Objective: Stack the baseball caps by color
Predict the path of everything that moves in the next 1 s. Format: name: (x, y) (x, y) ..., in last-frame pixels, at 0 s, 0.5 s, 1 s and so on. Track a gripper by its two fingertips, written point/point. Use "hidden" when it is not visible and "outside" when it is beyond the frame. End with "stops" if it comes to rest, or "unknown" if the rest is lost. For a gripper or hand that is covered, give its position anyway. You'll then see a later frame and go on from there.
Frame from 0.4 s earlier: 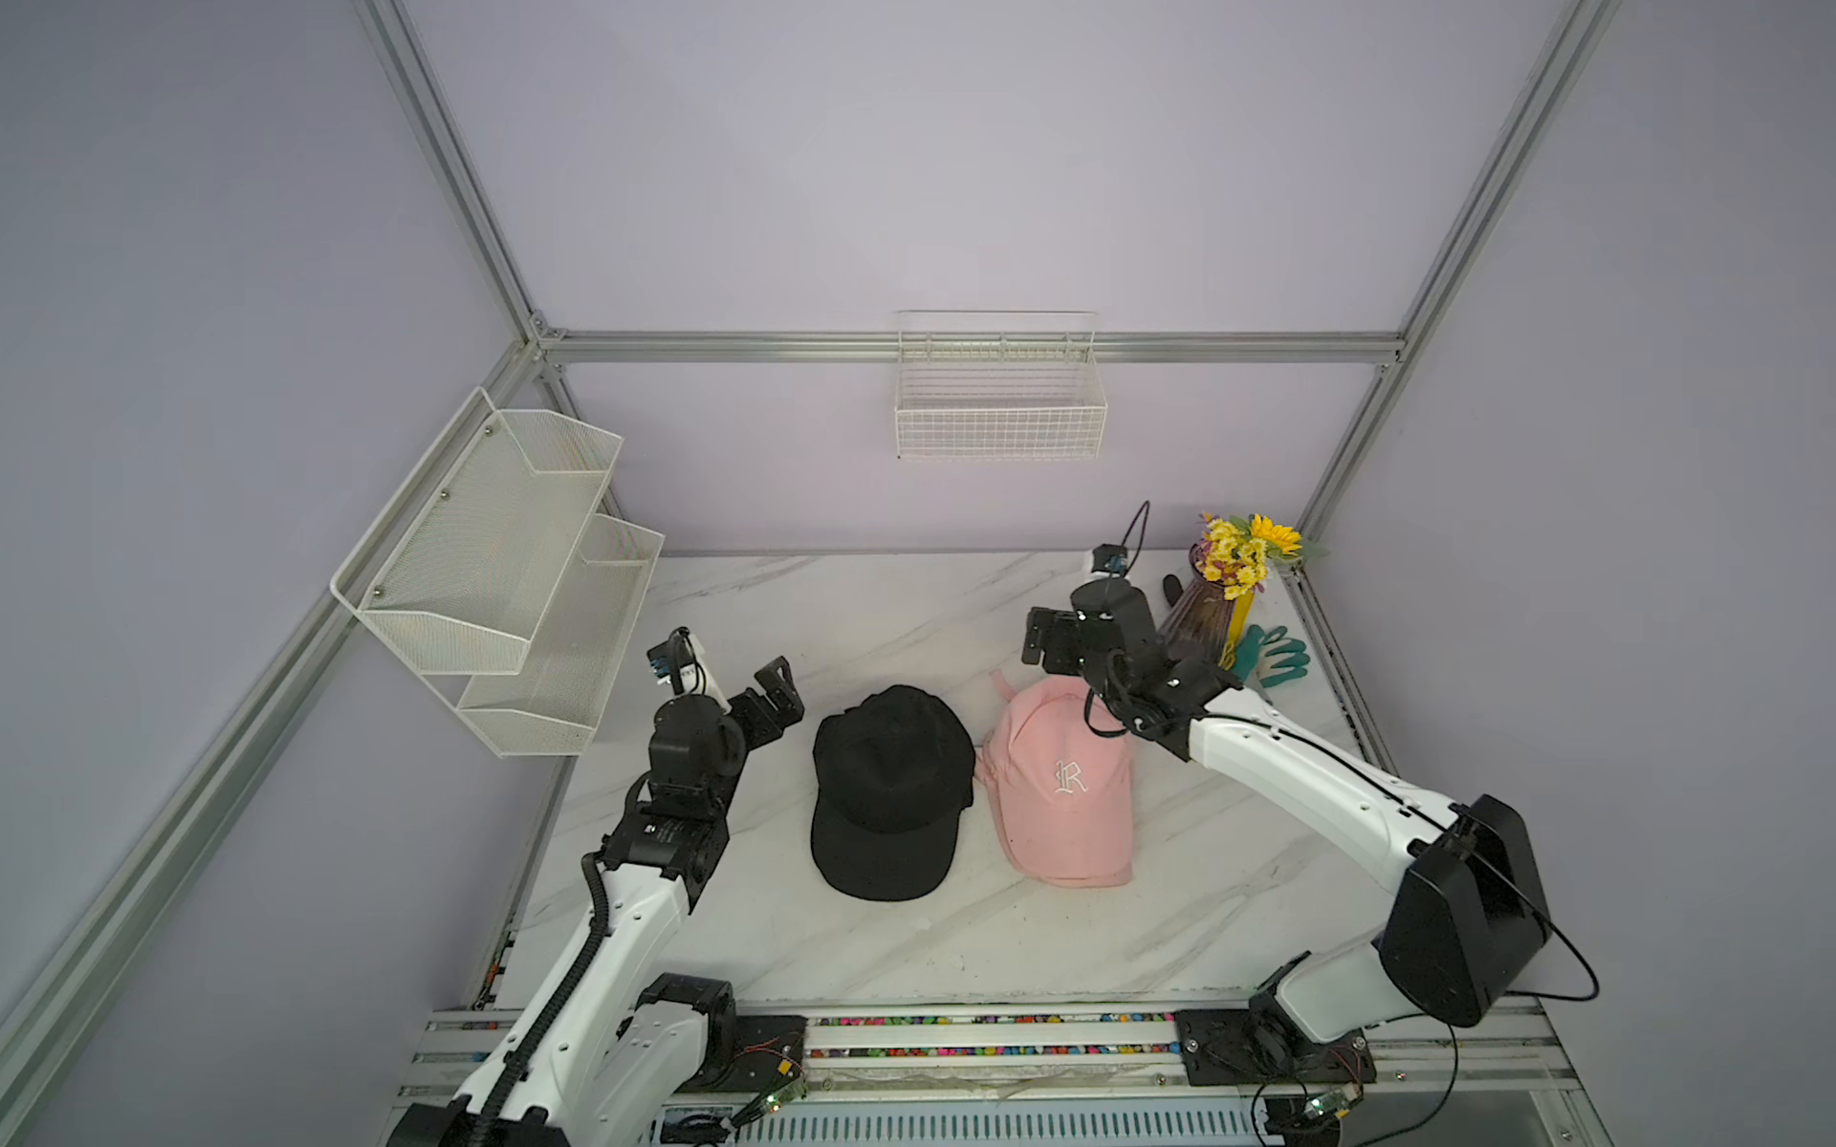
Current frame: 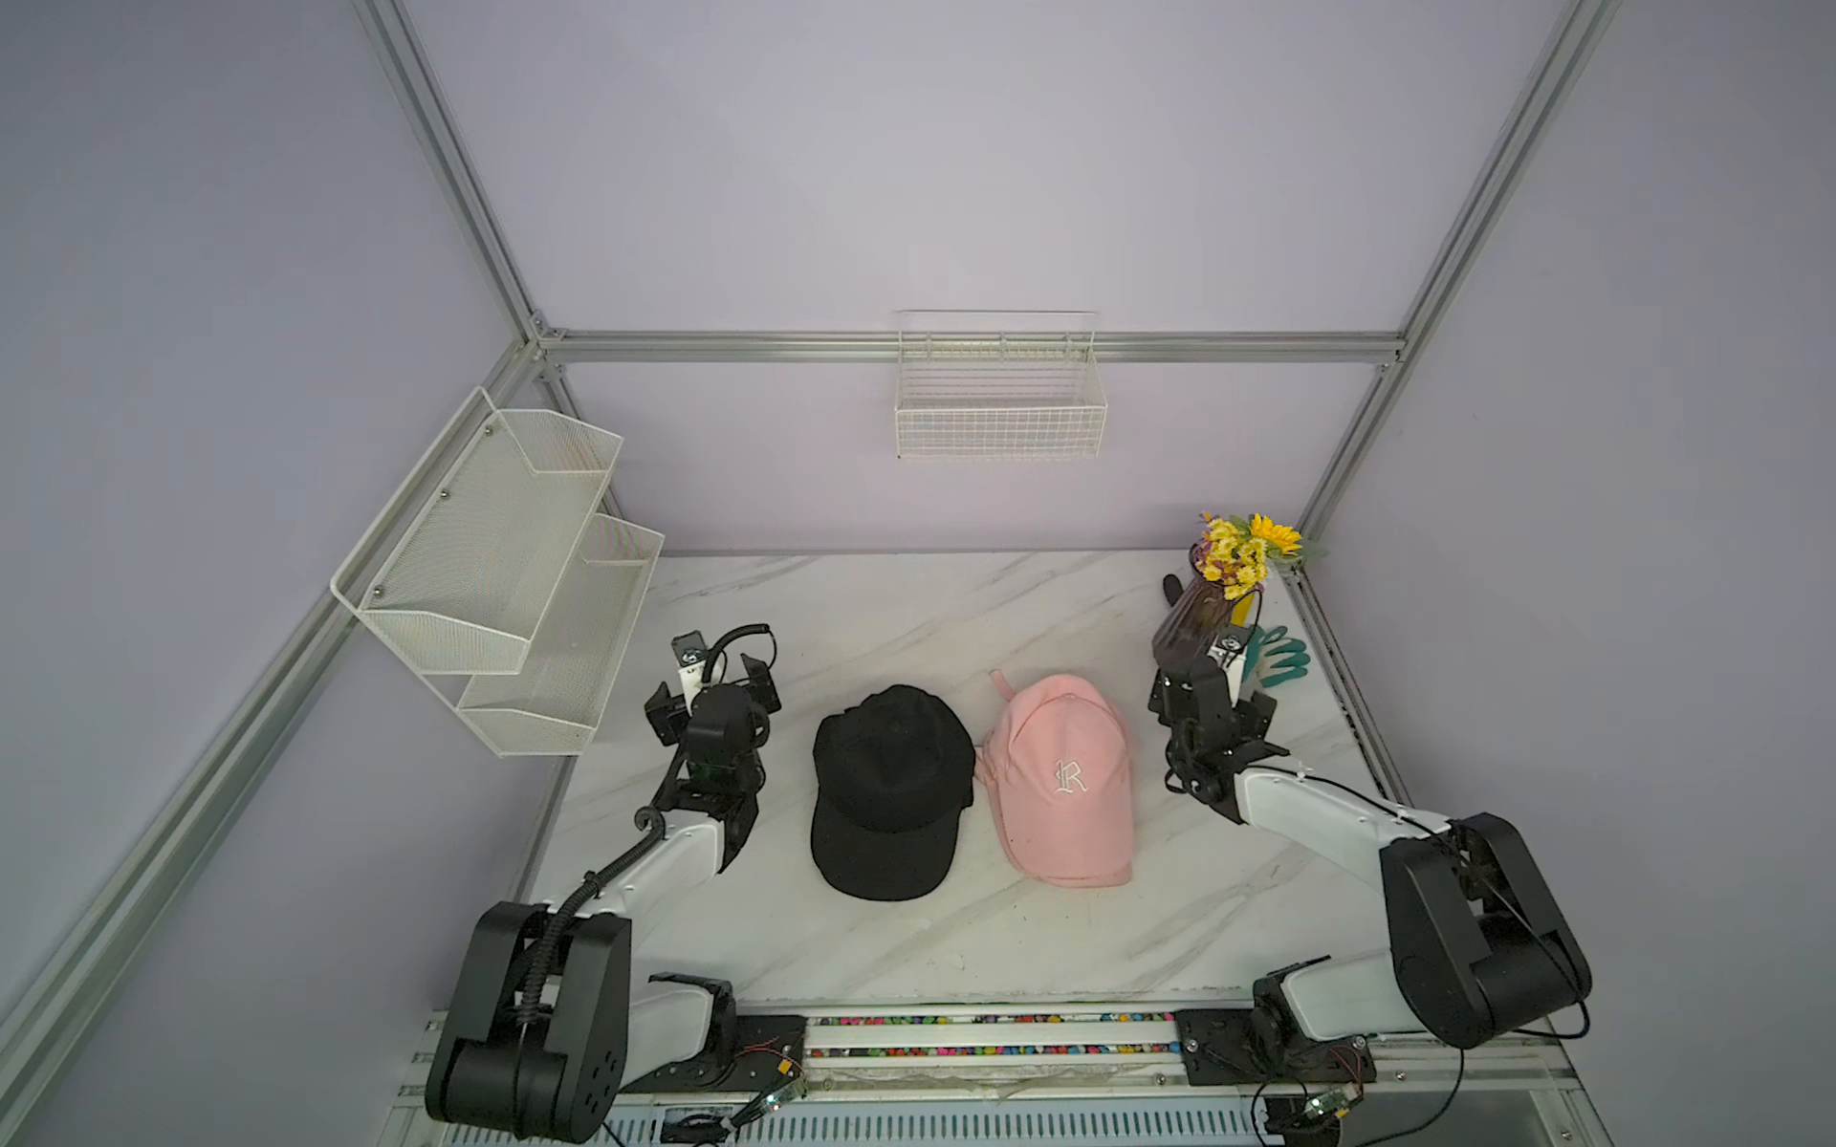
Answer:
robot's left gripper: (667, 683)/(743, 658) (676, 685)/(753, 674) (689, 722)/(761, 715)
robot's right gripper: (1182, 671)/(1253, 694) (1177, 708)/(1243, 723) (1175, 691)/(1241, 704)

